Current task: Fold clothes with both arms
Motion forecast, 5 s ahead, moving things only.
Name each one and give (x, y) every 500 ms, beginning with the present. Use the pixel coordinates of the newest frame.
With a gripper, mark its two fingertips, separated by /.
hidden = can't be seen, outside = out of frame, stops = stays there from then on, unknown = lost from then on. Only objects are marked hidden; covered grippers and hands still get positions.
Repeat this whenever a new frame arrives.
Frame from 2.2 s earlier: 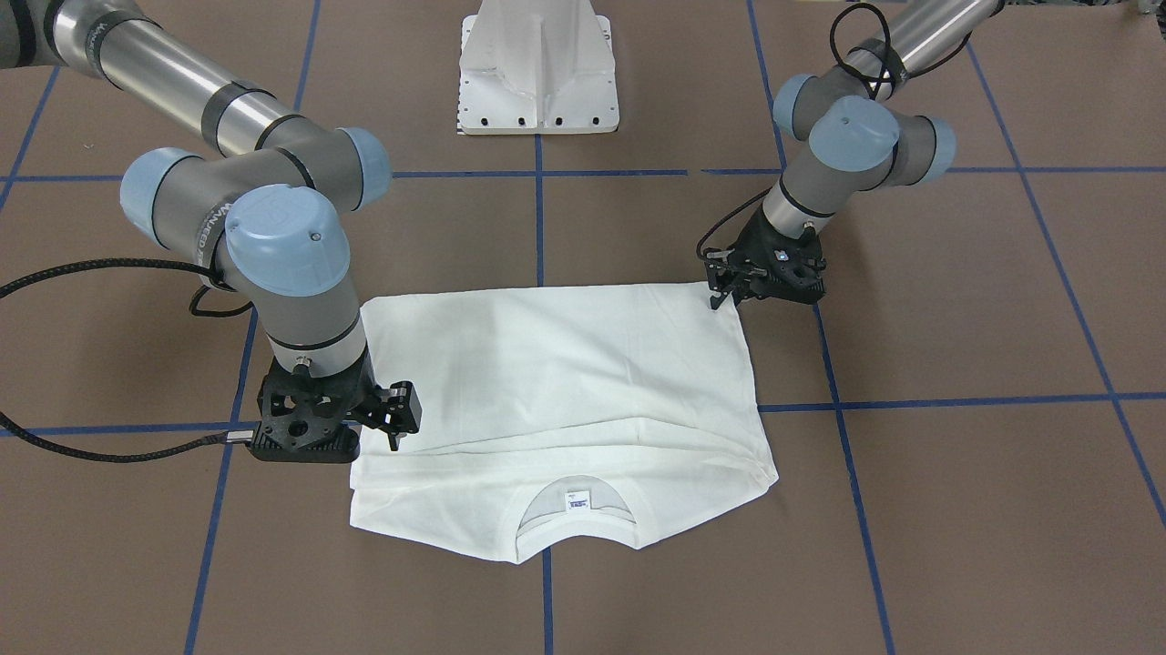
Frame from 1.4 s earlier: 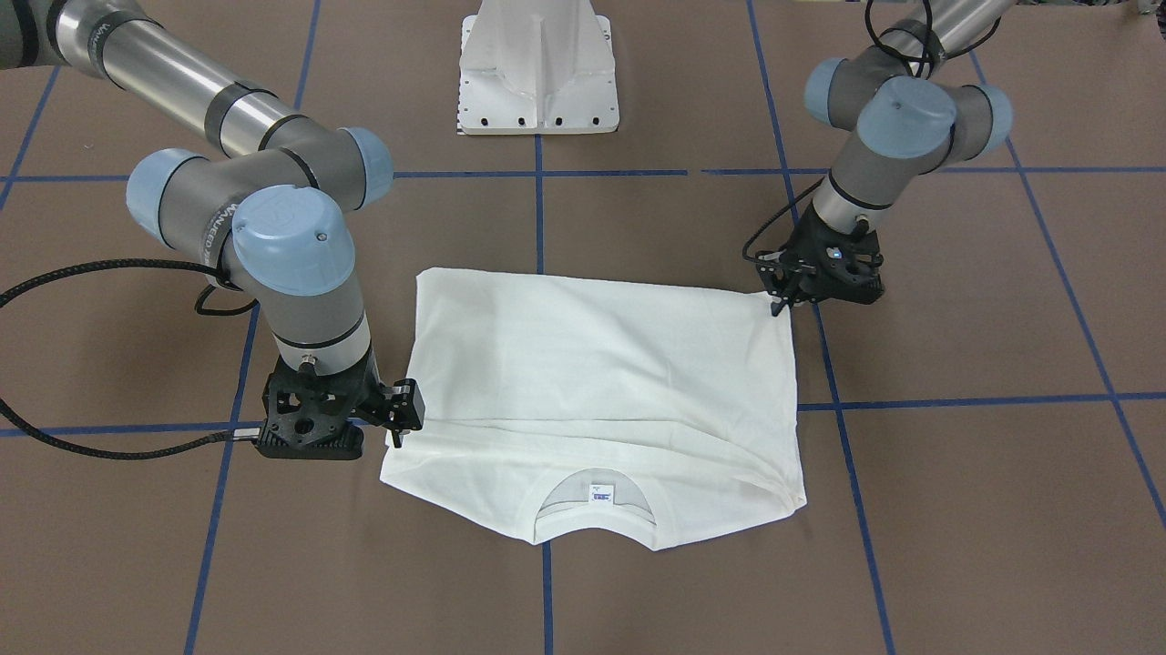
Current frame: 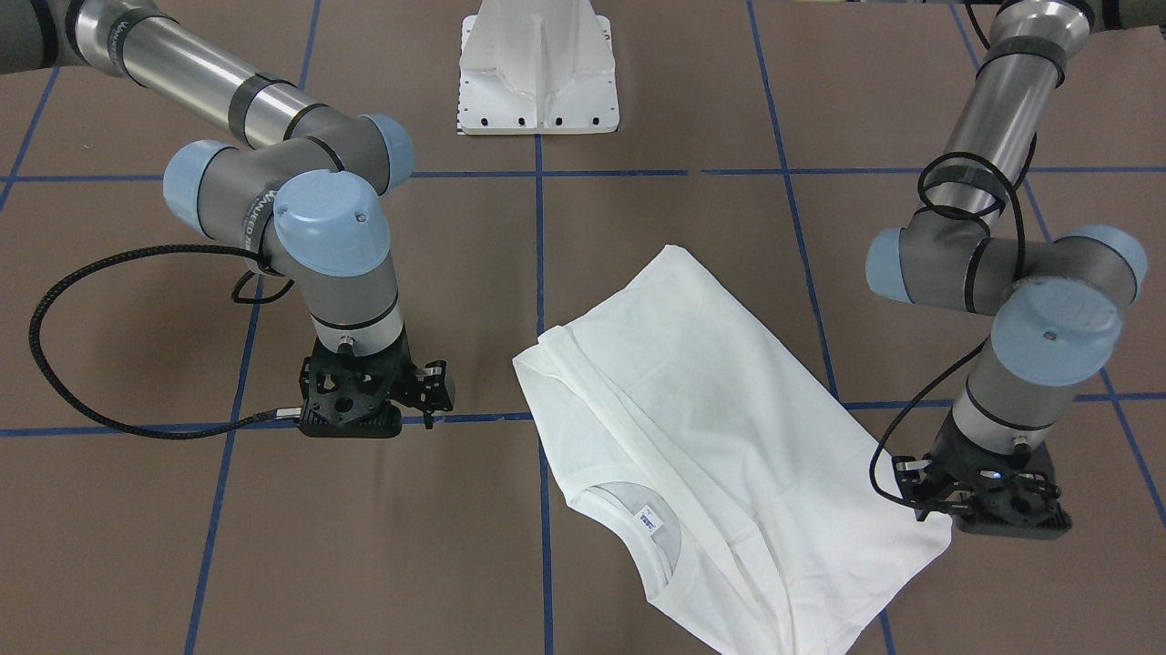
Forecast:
white T-shirt: (723, 457) (723, 457) (723, 457) (723, 457) (723, 457) (699, 445) (635, 415) (572, 385) (550, 369) (548, 361) (545, 353)
robot's left gripper: (956, 509)/(914, 505) (981, 455)/(903, 445) (969, 440)/(893, 432) (963, 437)/(888, 430) (962, 437)/(887, 430) (961, 436)/(886, 430) stops
robot's right gripper: (437, 418)/(362, 416) (519, 389)/(452, 376) (553, 390)/(507, 374) (545, 387)/(506, 372) (544, 381)/(517, 371) (527, 383)/(525, 383) (459, 361)/(458, 361) (421, 256)/(420, 256) (443, 194)/(442, 193) (457, 188)/(436, 184) (476, 205)/(412, 197)

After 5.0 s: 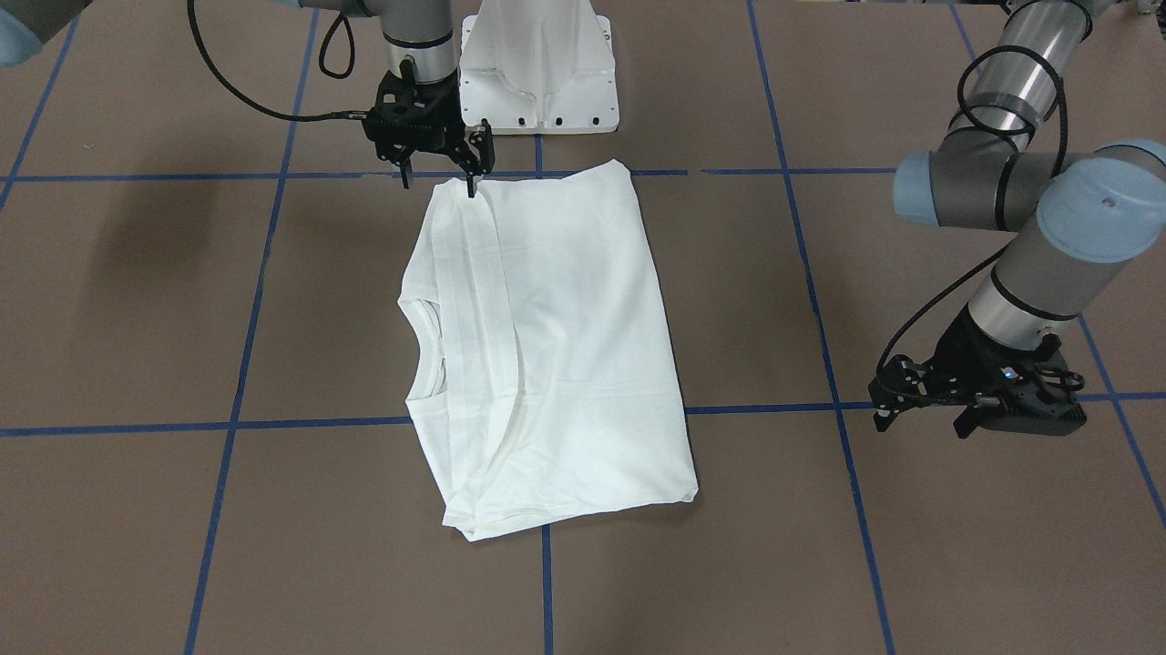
robot's left gripper: (953, 431)/(879, 424) (949, 430)/(875, 422) (948, 429)/(874, 422) (946, 429)/(872, 421) (945, 429)/(872, 421) (946, 428)/(872, 421) (945, 428)/(872, 420) (942, 426)/(869, 418) (941, 425)/(868, 418) (926, 419)/(853, 410) (804, 331)/(742, 321)
robot's right gripper: (476, 206)/(413, 199) (495, 229)/(431, 227) (489, 202)/(433, 216) (486, 192)/(446, 209) (486, 199)/(454, 214) (477, 204)/(470, 207) (475, 201)/(475, 201) (445, 203)/(445, 203) (413, 195)/(412, 195) (439, 196)/(398, 205) (453, 222)/(388, 236)

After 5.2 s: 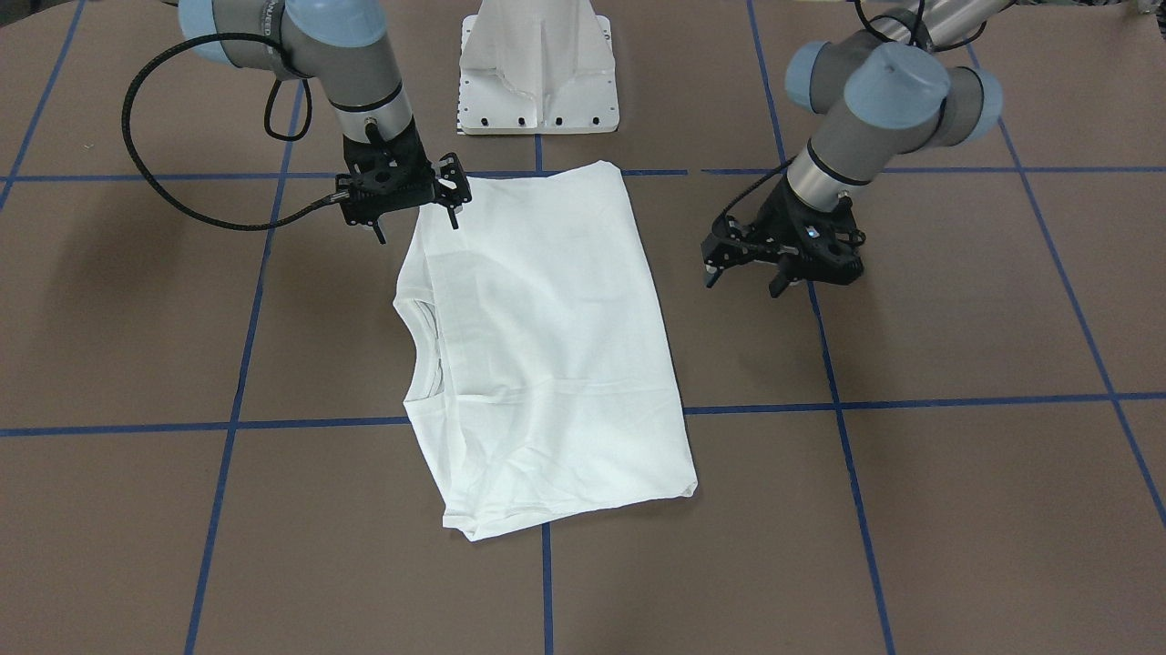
robot's left gripper: (771, 296)/(710, 286) (686, 212)/(634, 209) (659, 189)/(608, 187) (646, 180)/(596, 177) (635, 180)/(585, 177) (618, 184)/(592, 182) (606, 184)/(604, 184) stops
robot's right gripper: (452, 227)/(387, 240) (439, 237)/(374, 250) (438, 237)/(374, 250) (438, 237)/(373, 250) (437, 237)/(373, 250) (437, 237)/(372, 250) (436, 238)/(372, 250) (431, 227)/(370, 226) (455, 207)/(410, 190) (467, 192)/(429, 170) (464, 198)/(429, 177)

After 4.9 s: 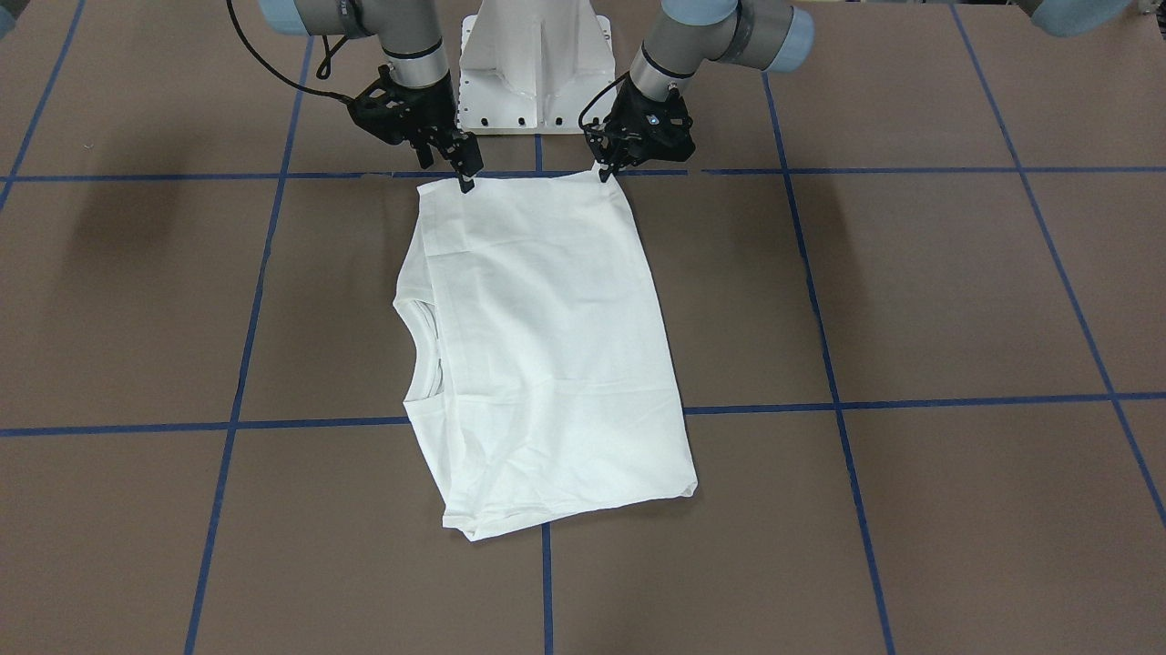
white T-shirt: (543, 351) (543, 351) (543, 351) (543, 343) (544, 317) (546, 290) (548, 278) (554, 299) (559, 327) (563, 348) (565, 354)
robot's left gripper: (606, 180)/(604, 180) (605, 179)/(603, 179) (605, 179)/(603, 178) (606, 179)/(604, 179) (605, 178)/(603, 178) (616, 133)/(614, 133) (629, 99)/(627, 99) (660, 186)/(657, 185) (680, 277)/(678, 277) (683, 369)/(680, 369) (702, 398)/(680, 398)
robot's right gripper: (465, 195)/(429, 173) (464, 202)/(430, 182) (463, 207)/(430, 188) (466, 205)/(449, 195) (456, 202)/(454, 200) (452, 160)/(449, 158) (452, 113)/(449, 111) (468, 183)/(464, 181) (491, 288)/(487, 286) (494, 356)/(490, 354) (516, 396)/(488, 384)

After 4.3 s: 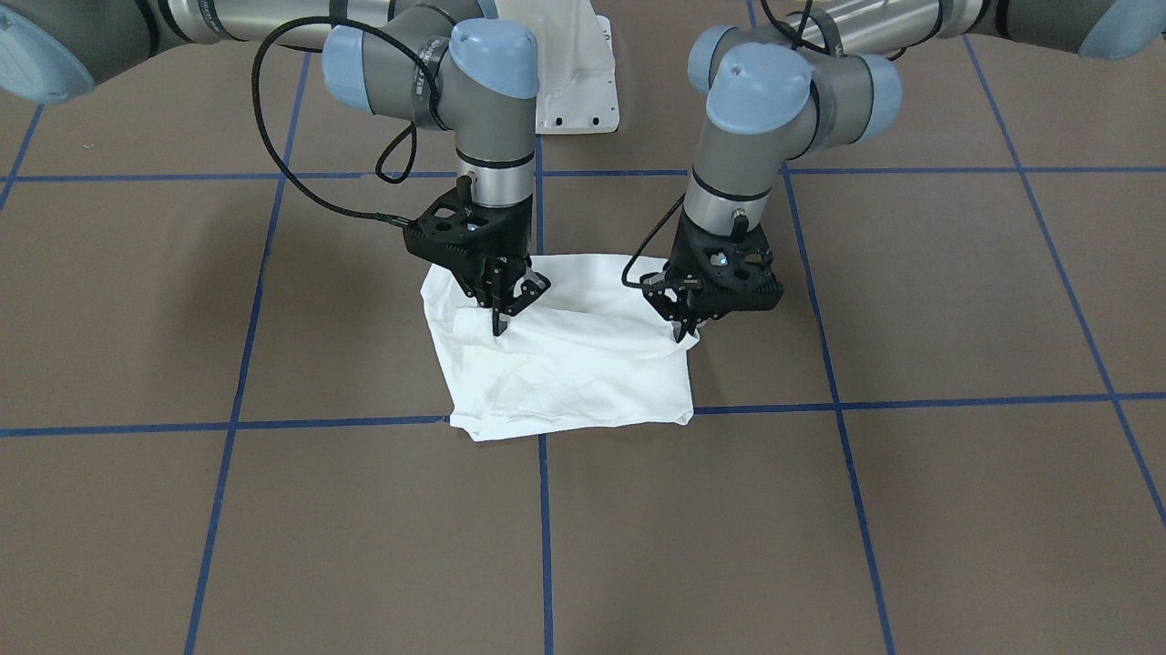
robot's left gripper: (683, 346)/(681, 346) (688, 394)/(683, 394) (761, 391)/(700, 384) (799, 385)/(729, 375) (802, 385)/(733, 374) (802, 384)/(732, 374) (765, 378)/(698, 374) (730, 386)/(666, 386) (739, 399)/(676, 401) (752, 434)/(686, 438) (768, 469)/(700, 476)
robot's right gripper: (496, 337)/(492, 335) (499, 389)/(493, 386) (546, 385)/(490, 362) (573, 365)/(510, 349) (546, 405)/(481, 390) (488, 456)/(420, 444) (468, 470)/(394, 460) (470, 462)/(396, 453) stops

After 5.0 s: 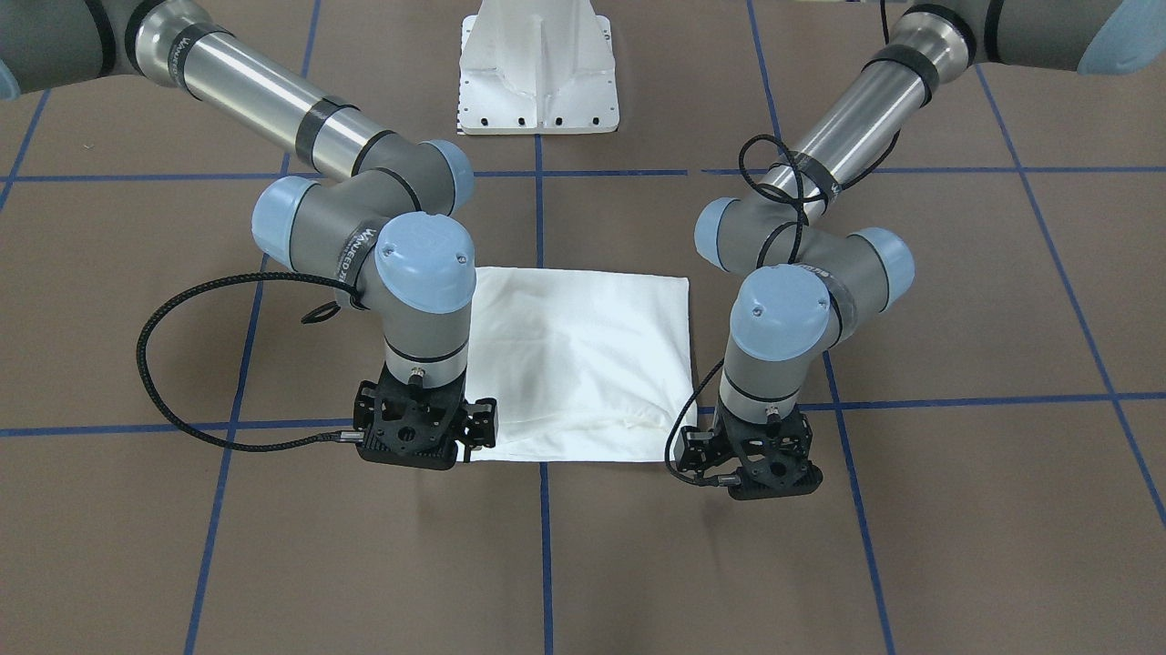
robot's left gripper: (768, 470)/(700, 476) (812, 428)/(739, 424) (998, 370)/(916, 352) outside/(1155, 299) outside outside outside outside outside stops
robot's right gripper: (464, 456)/(390, 446) (431, 433)/(355, 428) (208, 393)/(114, 405) outside outside outside stops

